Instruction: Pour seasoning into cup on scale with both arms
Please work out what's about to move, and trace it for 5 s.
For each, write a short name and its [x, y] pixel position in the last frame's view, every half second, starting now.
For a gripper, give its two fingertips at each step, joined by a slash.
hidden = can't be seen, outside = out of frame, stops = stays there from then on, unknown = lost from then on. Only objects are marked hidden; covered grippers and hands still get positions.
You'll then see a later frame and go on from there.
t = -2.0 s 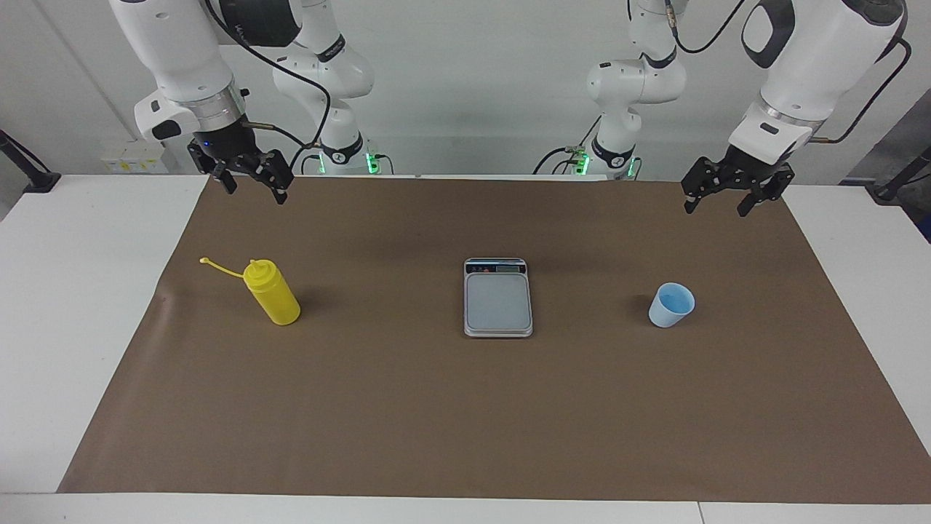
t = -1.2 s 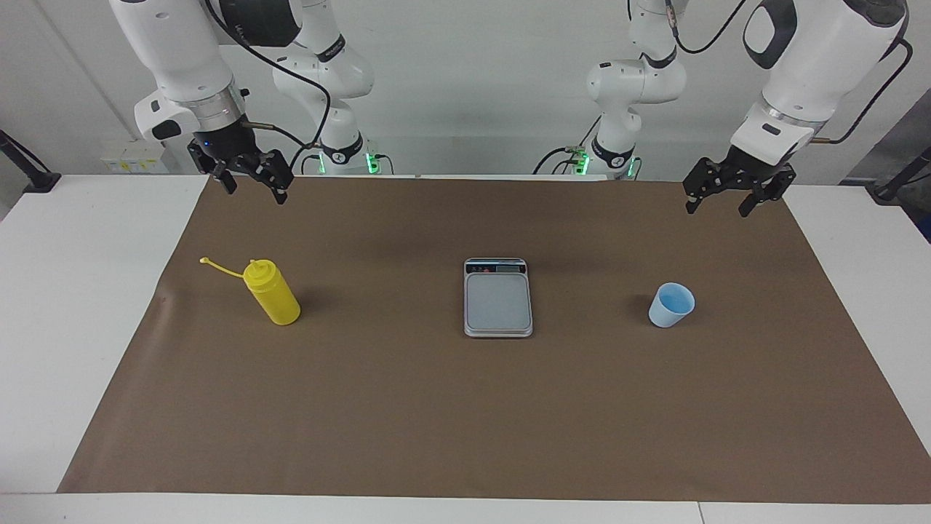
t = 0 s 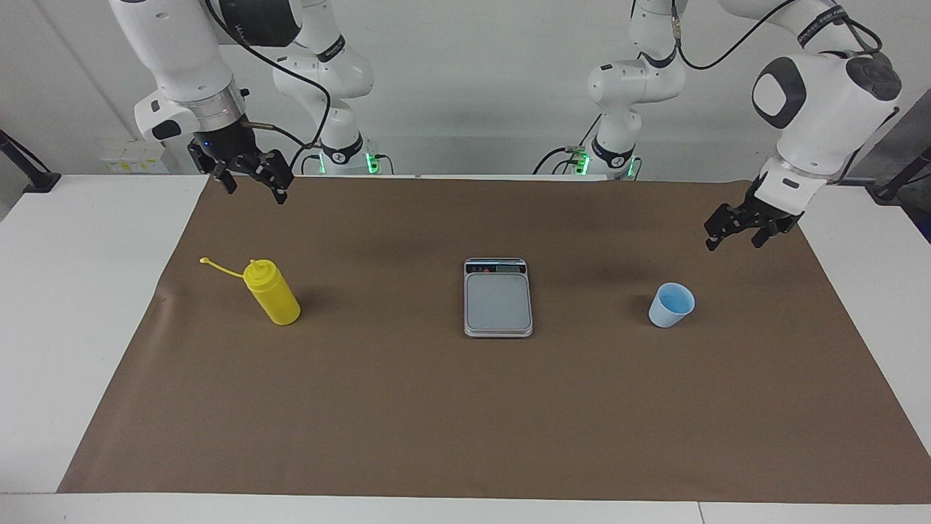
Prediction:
blue plastic cup: [671, 306] [671, 306] [671, 306] [671, 306] [677, 308] [670, 311] [570, 297] [513, 297] [502, 298] stops
robot's left gripper: [714, 246]/[758, 243] [698, 279]/[736, 272] [685, 298]/[720, 289] [676, 305]/[704, 297] [687, 305]/[689, 305] [686, 307]/[687, 306] [585, 294]/[586, 294] [528, 295]/[529, 295] [515, 295]/[516, 295] [515, 295]/[517, 294] [509, 296]/[537, 291]

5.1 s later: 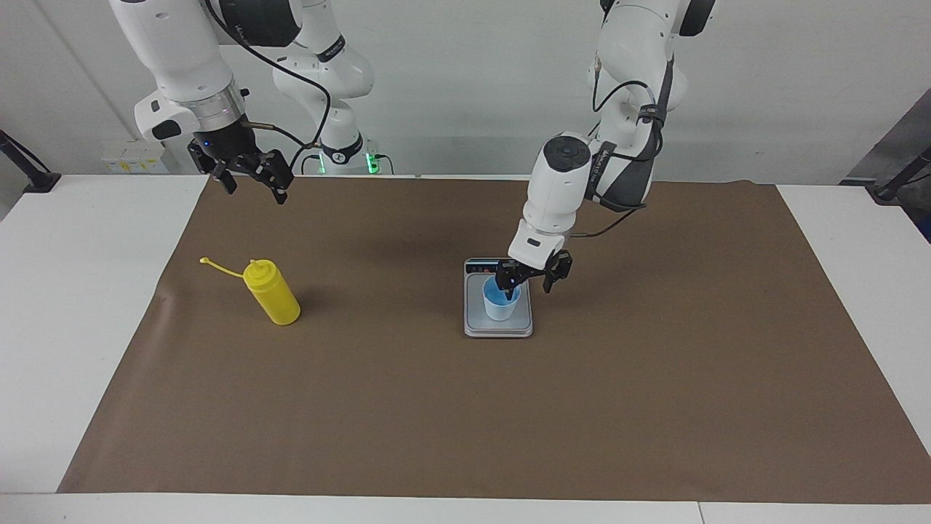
robot's left gripper: [512, 296]/[546, 290] [604, 282]/[648, 276] [673, 256]/[722, 256] [703, 219]/[755, 222] [702, 197]/[756, 201] stops

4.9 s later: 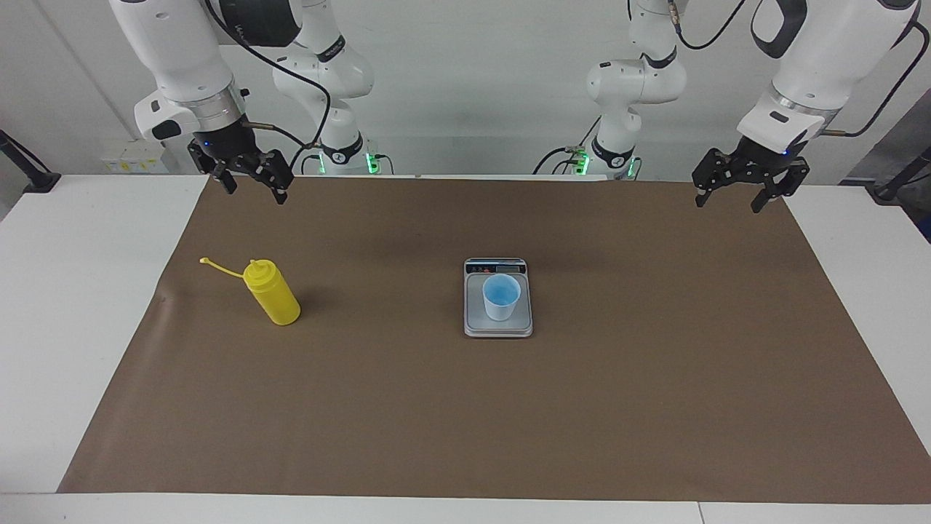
robot's right gripper: [234, 190]/[281, 200] [234, 190]/[281, 200] [234, 190]/[280, 200] [207, 187]/[247, 204] [183, 212]/[200, 239] [170, 250]/[176, 281] [198, 284]/[200, 316] [232, 279]/[230, 314] [261, 277]/[258, 312] [271, 278]/[267, 312] [282, 278]/[279, 304]

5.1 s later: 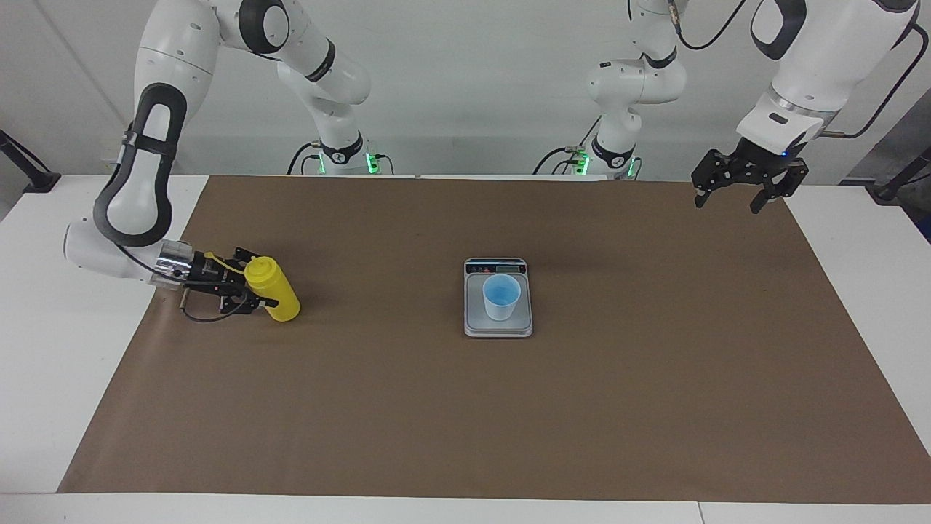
yellow squeeze bottle: [272, 290] [283, 295] [334, 304] [397, 308] [429, 314] [445, 324] [441, 319] [442, 316] [442, 316] [442, 315] [440, 307]
robot's right gripper: [281, 279]/[278, 303] [281, 287]/[274, 310] [349, 298]/[344, 322] [402, 301]/[398, 324] [430, 307]/[431, 327] [440, 318]/[448, 336] [434, 314]/[447, 331] [433, 312]/[448, 328] [433, 313]/[452, 328] [433, 313]/[452, 328] [435, 302]/[448, 317]

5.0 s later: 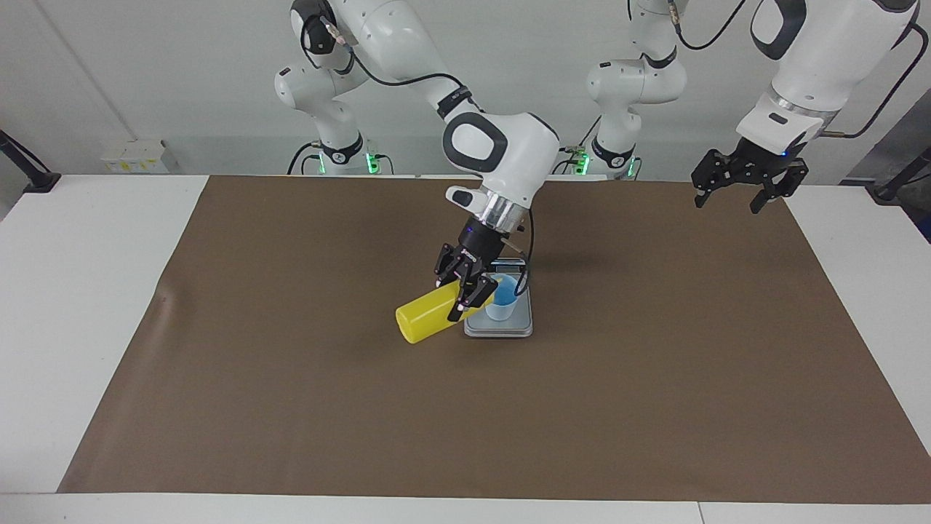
yellow squeeze bottle: [444, 309] [406, 297] [376, 297] [329, 301] [295, 297] [291, 299] stops
robot's right gripper: [437, 303]/[451, 319] [404, 287]/[404, 305] [379, 292]/[370, 314] [337, 296]/[327, 320] [305, 291]/[298, 313] [302, 292]/[296, 313] [297, 285]/[288, 315] [263, 272]/[259, 307] [222, 258]/[231, 284] [215, 244]/[246, 259] [217, 212]/[261, 224]

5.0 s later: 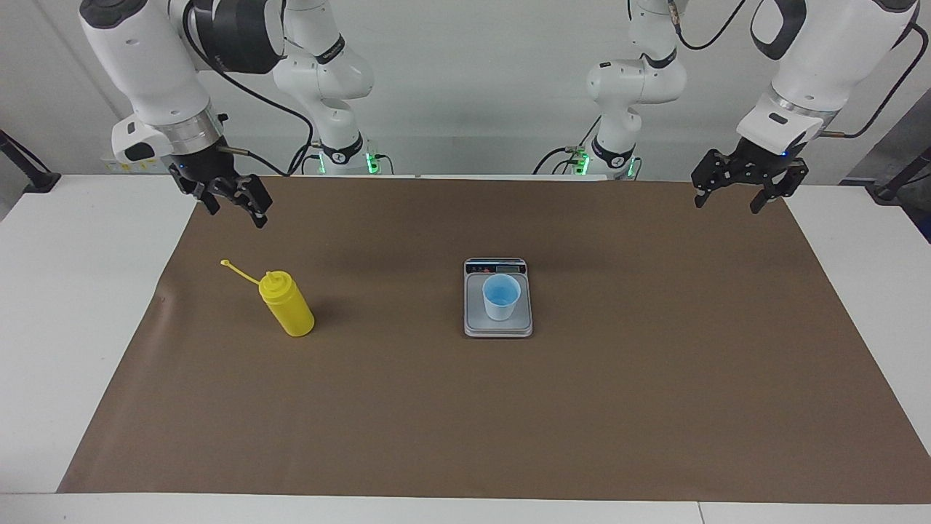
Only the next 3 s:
robot's right gripper: [217, 209]/[262, 221] [222, 192]/[271, 203] [236, 193]/[285, 204] stops

